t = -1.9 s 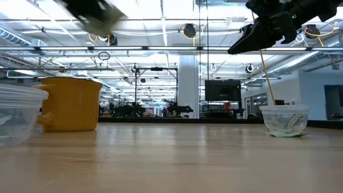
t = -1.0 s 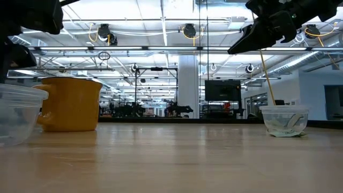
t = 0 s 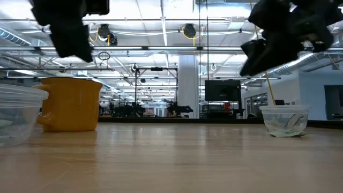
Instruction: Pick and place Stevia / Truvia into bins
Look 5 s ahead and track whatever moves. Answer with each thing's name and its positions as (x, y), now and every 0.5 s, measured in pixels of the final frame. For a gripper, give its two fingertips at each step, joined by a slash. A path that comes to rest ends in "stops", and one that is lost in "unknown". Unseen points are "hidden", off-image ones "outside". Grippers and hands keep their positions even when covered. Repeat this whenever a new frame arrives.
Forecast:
white and green sweetener packet: (286, 133) (284, 133) (283, 133) (268, 127) (260, 105) (276, 95) (283, 112) (284, 119) stops
robot's left gripper: (93, 62)/(91, 54) (116, 67)/(116, 63) (117, 68)/(116, 64) (117, 68)/(116, 64) (117, 68)/(116, 64) (119, 67)/(118, 64) (119, 67)/(118, 63) (119, 67)/(118, 63) (122, 65)/(122, 61) (157, 46)/(157, 37) (215, 52)/(216, 41)
robot's right gripper: (252, 71)/(245, 72) (290, 116)/(274, 117) (293, 136)/(278, 134) (265, 123)/(264, 123) (253, 90)/(253, 89) (274, 81)/(274, 81) (287, 105)/(287, 105) (284, 107)/(284, 106) (270, 95)/(268, 94) (240, 54)/(240, 56) (233, 42)/(232, 44)

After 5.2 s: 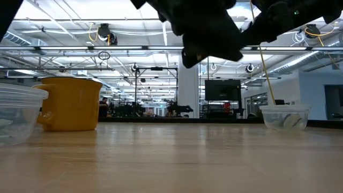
robot's left gripper: (241, 57)/(243, 46) (324, 69)/(340, 51) outside outside outside outside outside outside outside outside outside

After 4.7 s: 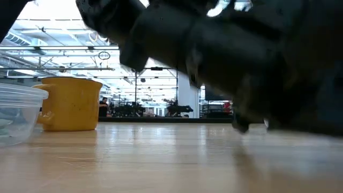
pale green sweetener packet: (8, 119) (8, 119) (8, 119) (8, 119) (8, 120) (8, 123) (8, 126) stops
green Stevia packet with dark print: hidden (200, 92) (154, 153) (156, 155) (136, 150) (86, 138) (36, 125) (6, 119) (6, 121) stops
robot's left gripper: outside (190, 13)/(190, 13) outside (170, 124)/(167, 123) (141, 142)/(140, 142) (49, 12)/(48, 12) outside (26, 75)/(20, 72) (122, 46)/(122, 45) (126, 48)/(126, 47) (139, 42)/(140, 42)
robot's right gripper: (233, 42)/(232, 43) (233, 42)/(232, 43) (233, 42)/(232, 43) (233, 42)/(232, 43) (233, 42)/(232, 43) (233, 42)/(232, 43) (233, 42)/(232, 43) (233, 42)/(232, 43) (255, 28)/(250, 37) outside outside

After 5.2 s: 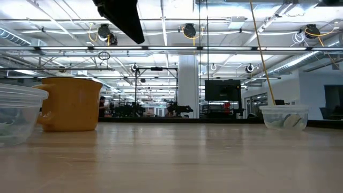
robot's left gripper: (142, 43)/(143, 43) (145, 47)/(146, 46) (149, 45)/(150, 45) stops

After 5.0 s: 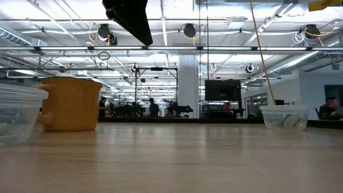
white and green sweetener packet: hidden hidden hidden hidden (278, 81) (278, 106) (279, 119) stops
robot's left gripper: (150, 44)/(151, 44) (150, 51)/(151, 51) (150, 51)/(151, 51) (150, 51)/(151, 51) (150, 52)/(152, 52) (151, 52)/(152, 52) (152, 52)/(152, 52) (108, 40)/(110, 41) (70, 36)/(72, 35) (91, 34)/(91, 31) (93, 22)/(92, 20)
robot's right gripper: outside outside outside outside (286, 65)/(286, 65) (290, 99)/(290, 99) (282, 88)/(283, 87) (279, 55)/(278, 55) (280, 23)/(278, 27) (288, 2)/(282, 8) (285, 8)/(279, 14)

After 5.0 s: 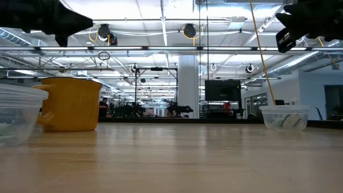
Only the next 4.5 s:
robot's left gripper: (93, 22)/(92, 20) (80, 23)/(79, 21) (83, 28)/(82, 26) (85, 34)/(84, 32) stops
robot's right gripper: (285, 8)/(279, 14) (283, 13)/(278, 18) (295, 4)/(288, 10) outside/(288, 3) (275, 27)/(270, 32) (274, 29)/(270, 33) stops

